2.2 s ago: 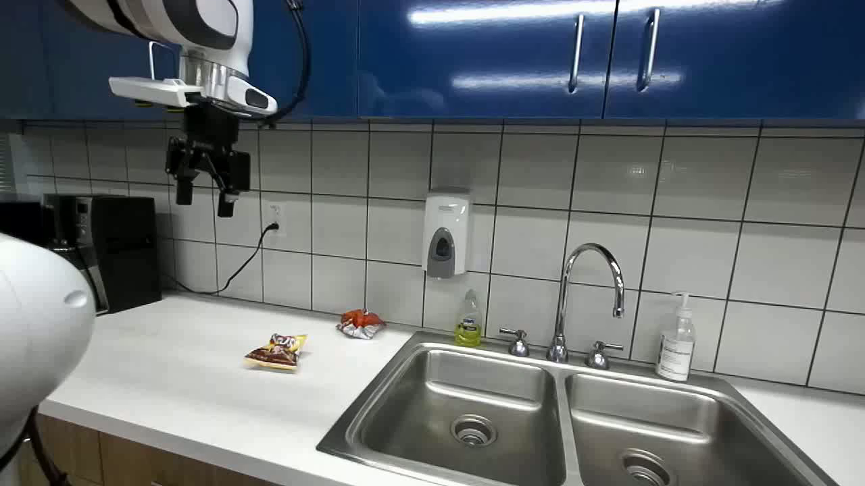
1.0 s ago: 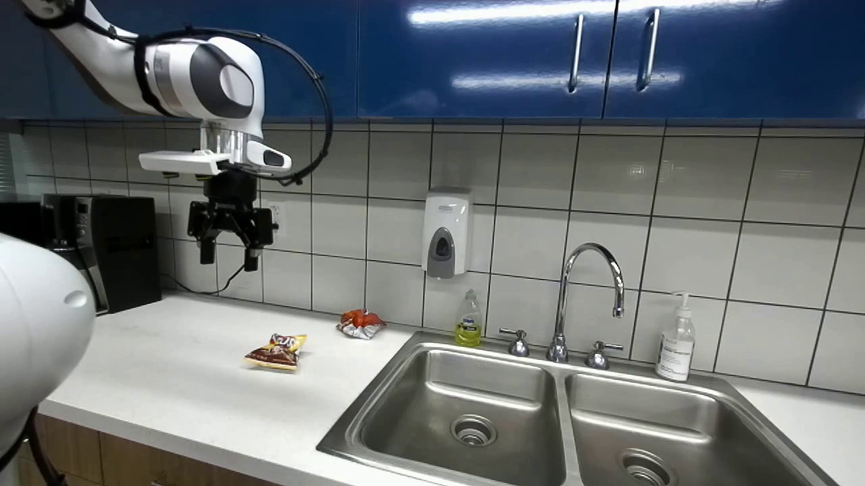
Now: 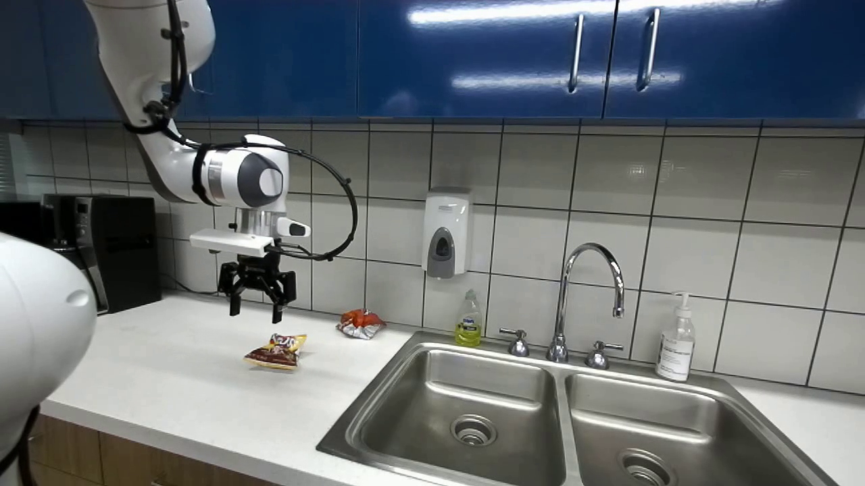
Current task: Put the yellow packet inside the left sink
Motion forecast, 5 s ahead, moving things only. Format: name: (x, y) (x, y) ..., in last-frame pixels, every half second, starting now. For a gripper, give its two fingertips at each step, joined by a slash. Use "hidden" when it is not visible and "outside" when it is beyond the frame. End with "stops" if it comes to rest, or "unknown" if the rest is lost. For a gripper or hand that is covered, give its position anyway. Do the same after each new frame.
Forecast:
gripper: (277, 322)/(236, 316) (286, 327)/(246, 324) (293, 335)/(256, 333) (295, 339)/(259, 337) (294, 341)/(258, 339) (294, 338)/(257, 337) (293, 338)/(256, 337) (284, 342)/(265, 342) (275, 345)/(274, 345) (275, 345)/(275, 345) (276, 330)/(275, 330)

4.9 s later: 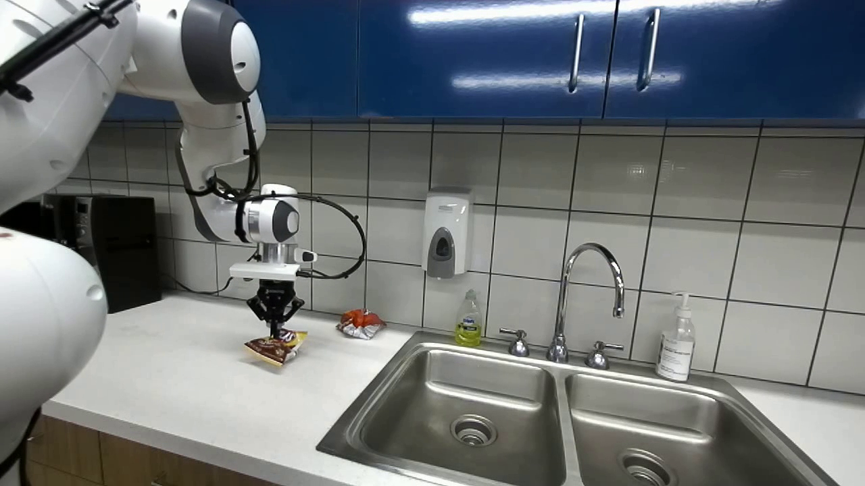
yellow and brown snack packet: (276, 347) (274, 322) (284, 315) (323, 322) (365, 337) (401, 351) (425, 368) (441, 389) (444, 423) (443, 436) (441, 446)
gripper: (276, 337)/(275, 337) (273, 313)/(273, 313) (283, 305)/(283, 305) (323, 310)/(322, 310) (366, 326)/(365, 326) (400, 340)/(400, 340) (426, 354)/(426, 354) (442, 377)/(442, 377) (444, 411)/(444, 411) (441, 427)/(441, 427) (439, 437)/(439, 437)

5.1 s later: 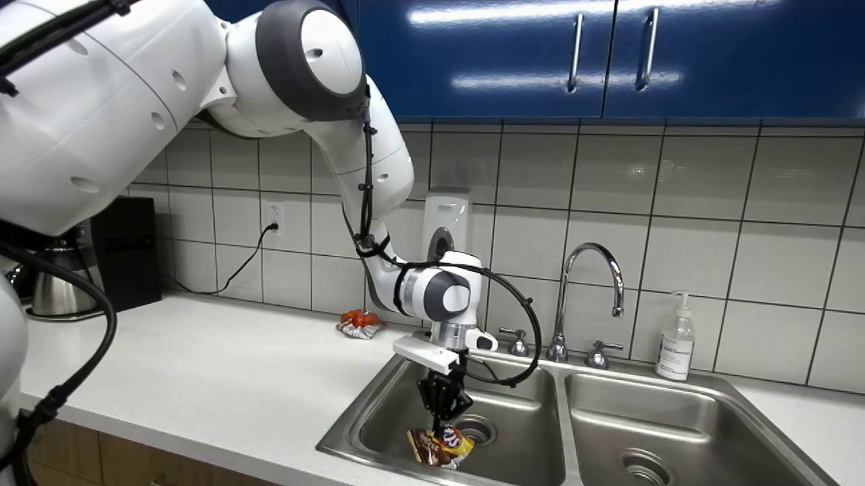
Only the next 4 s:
gripper: (439, 437)/(438, 437) (444, 440)/(431, 433) (450, 400)/(419, 387) (418, 366)/(385, 354) (352, 358)/(314, 347) (288, 365)/(242, 354) (265, 349)/(214, 340) stops

